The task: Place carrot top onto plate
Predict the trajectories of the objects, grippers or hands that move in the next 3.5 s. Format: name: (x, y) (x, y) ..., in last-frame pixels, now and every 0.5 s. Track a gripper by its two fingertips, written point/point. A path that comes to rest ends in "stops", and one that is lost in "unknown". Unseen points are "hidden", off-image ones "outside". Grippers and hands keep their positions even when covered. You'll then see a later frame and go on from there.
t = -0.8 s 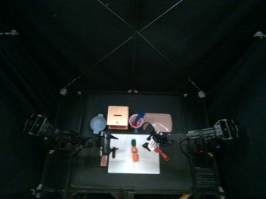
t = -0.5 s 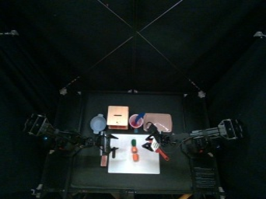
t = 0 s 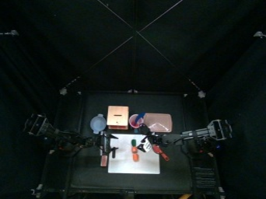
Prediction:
toy carrot top with green leaves: (134, 146) (133, 146) (132, 146) (133, 146) (139, 143) (147, 135) (156, 127) (157, 126)
robot's right gripper: (136, 147)/(141, 141) (133, 149)/(139, 144) (130, 149)/(136, 144) (131, 148)/(136, 144) (139, 142)/(144, 138) (154, 124)/(160, 122) (153, 124)/(161, 121) (149, 134)/(155, 129)

